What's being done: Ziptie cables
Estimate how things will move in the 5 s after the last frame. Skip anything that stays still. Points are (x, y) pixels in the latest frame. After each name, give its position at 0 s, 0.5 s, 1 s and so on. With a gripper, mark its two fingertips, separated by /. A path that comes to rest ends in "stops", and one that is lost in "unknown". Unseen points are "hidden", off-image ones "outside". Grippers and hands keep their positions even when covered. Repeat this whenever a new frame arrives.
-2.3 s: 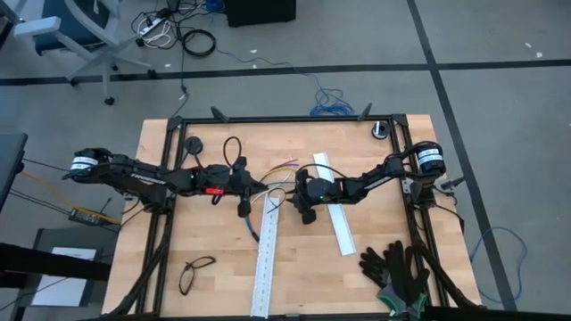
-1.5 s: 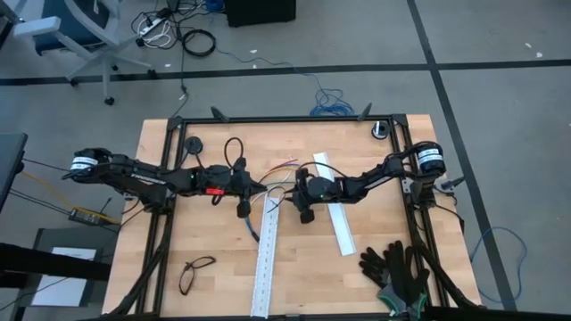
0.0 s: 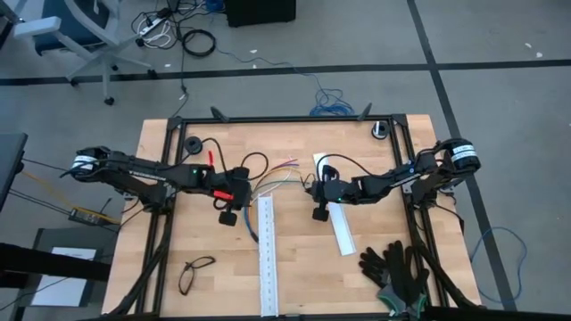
multicolored cable bundle: (266, 191) (266, 191) (264, 182) (267, 173) (273, 169) (277, 170) (282, 170) (285, 170) (286, 170) stops
black zip tie: (305, 182) (306, 184) (307, 182) (302, 174) (294, 168) (294, 170) (294, 173) (294, 175) (297, 174) (299, 173) (304, 172)
white slotted cable duct: (268, 256) (268, 256) (274, 254) (278, 252) stops
robot's left gripper: (253, 201)/(252, 205) (253, 212)/(247, 222) (251, 212)/(251, 212) (256, 171)/(256, 171) (277, 168)/(277, 168) (290, 168)/(290, 168) (289, 173)/(289, 173) (289, 169)/(289, 169) (294, 171)/(294, 171) stops
robot's right gripper: (305, 191)/(305, 191) (305, 193)/(305, 193) (305, 195)/(305, 195) (300, 180)/(300, 180) (291, 178)/(291, 178) (292, 177)/(292, 176) (292, 180)/(292, 175) (303, 175)/(304, 170) (309, 174)/(308, 168) (307, 175)/(306, 166) (310, 168)/(310, 167)

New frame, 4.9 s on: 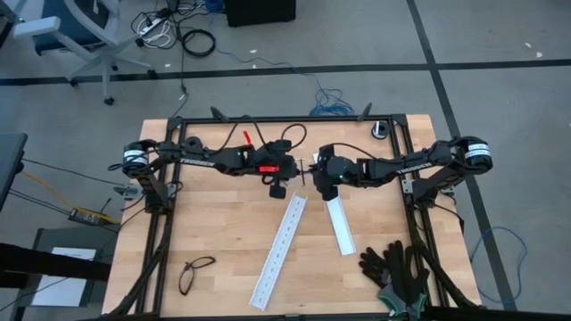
black zip tie: (302, 172) (310, 171) (309, 186) (311, 183) (312, 184) (313, 186) (314, 184) (314, 182) (314, 182) (313, 180) (310, 176)
robot's left gripper: (299, 171)/(299, 171) (294, 169)/(294, 171) (309, 167)/(308, 172) (309, 168)/(309, 172) (317, 171)/(317, 174) (317, 171)/(317, 173) (318, 172)/(318, 172) (307, 162)/(307, 162) (295, 162)/(295, 162) (298, 156)/(300, 162) (306, 160)/(307, 166)
robot's right gripper: (310, 170)/(309, 167) (319, 169)/(319, 168) (321, 176)/(321, 175) (319, 176)/(319, 175) (317, 175)/(317, 174) (317, 175)/(317, 174) (317, 175)/(317, 174) (318, 175)/(318, 174) (316, 175)/(316, 174) (314, 174)/(314, 173) (308, 170)/(308, 169)

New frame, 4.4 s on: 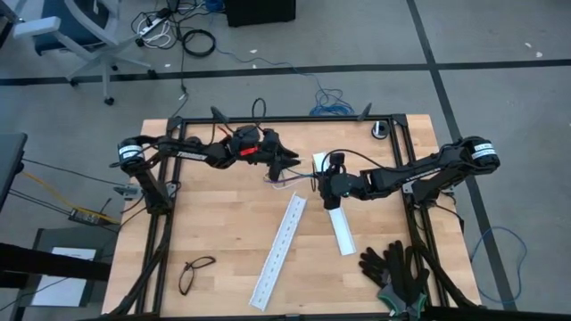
multicolored cable bundle: (298, 177) (297, 174) (296, 171) (298, 170) (305, 171) (311, 174) (313, 178) (312, 182) (312, 184) stops
black zip tie: (313, 181) (311, 177) (308, 172) (311, 170) (312, 169) (311, 170) (312, 173) (314, 177) (314, 179) (315, 182) (315, 185)
robot's left gripper: (299, 156)/(300, 161) (304, 160)/(304, 165) (311, 160)/(311, 164) (310, 164)/(310, 164) (305, 170)/(305, 170) (299, 167)/(299, 167) (304, 169)/(304, 169) (308, 169)/(308, 169) (308, 169)/(308, 169) (308, 168)/(308, 168) (317, 176)/(317, 176)
robot's right gripper: (315, 175)/(315, 174) (308, 171)/(308, 170) (308, 167)/(308, 166) (313, 166)/(313, 165) (324, 171)/(324, 170) (331, 180)/(332, 179) (336, 186)/(336, 183) (337, 190)/(338, 188) (337, 193)/(338, 190) (336, 194)/(338, 184) (330, 182)/(333, 174)

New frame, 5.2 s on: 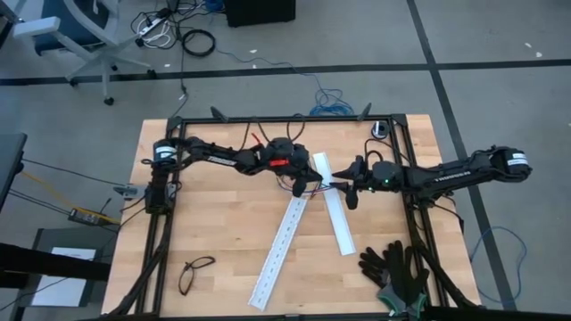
multicolored cable bundle: (309, 185) (309, 186) (309, 186) (309, 185) (309, 185) (305, 182) (301, 181) (301, 182) (292, 181) (291, 178) (294, 177)
black zip tie: (315, 188) (313, 197) (318, 200) (320, 199) (322, 197) (316, 191) (312, 187) (311, 186) (304, 186) (301, 183) (305, 181)
plain white duct cover: (335, 203) (335, 203) (335, 203) (335, 203) (335, 203) (334, 203) (334, 203) (335, 203) (325, 200) (325, 194) (331, 189)
robot's left gripper: (322, 177)/(322, 177) (319, 180)/(319, 180) (299, 176)/(299, 176) (287, 170)/(287, 170) (287, 171)/(287, 171) (265, 168)/(265, 168) (243, 157)/(243, 157) (283, 175)/(283, 175) (268, 177)/(268, 177) (256, 170)/(256, 170) (273, 168)/(273, 168)
robot's right gripper: (329, 183)/(331, 176) (323, 193)/(324, 185) (323, 196)/(324, 189) (327, 188)/(329, 182) (337, 184)/(338, 184) (339, 187)/(339, 187) (339, 187)/(339, 187) (338, 187)/(338, 187) (337, 187)/(337, 187) (332, 184)/(332, 184) (325, 168)/(325, 168)

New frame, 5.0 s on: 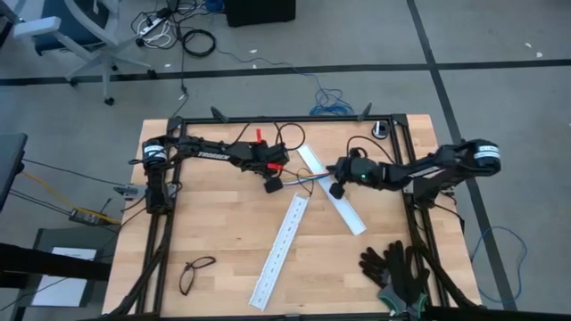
white slotted cable duct: (278, 251) (278, 251) (278, 251) (278, 251) (278, 251) (273, 250) (252, 244) (248, 242) stops
robot's left gripper: (273, 168)/(273, 168) (254, 170)/(254, 170) (263, 158)/(263, 158) (280, 184)/(280, 184) (304, 214)/(304, 214) (301, 229)/(301, 229) (261, 220)/(261, 220) (269, 215)/(269, 215) (284, 231)/(284, 231) (290, 210)/(290, 210) (281, 192)/(281, 192)
robot's right gripper: (325, 168)/(325, 168) (328, 174)/(328, 174) (328, 174)/(328, 174) (322, 168)/(322, 168) (322, 173)/(323, 173) (323, 186)/(323, 186) (325, 192)/(325, 192) (326, 191)/(326, 191) (325, 191)/(325, 191) (315, 200)/(315, 200) (307, 190)/(307, 188)

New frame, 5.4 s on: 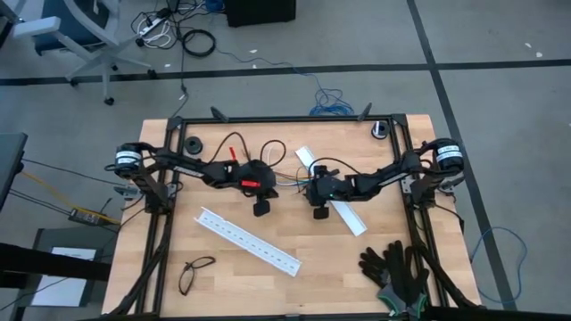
robot's left gripper: (278, 195)/(278, 195) (284, 193)/(284, 193) (285, 191)/(285, 191) (283, 186)/(283, 186) (288, 177)/(288, 177) (291, 180)/(291, 183) (290, 171)/(291, 177) (291, 175)/(291, 179) (301, 176)/(301, 178) (299, 172)/(299, 172) (287, 173)/(287, 173)
robot's right gripper: (303, 194)/(303, 188) (301, 194)/(301, 190) (296, 187)/(296, 187) (298, 186)/(298, 186) (297, 189)/(297, 188) (296, 184)/(296, 184) (296, 184)/(296, 184) (296, 184)/(296, 184) (296, 184)/(296, 184) (296, 184)/(296, 184) (295, 179)/(295, 179)

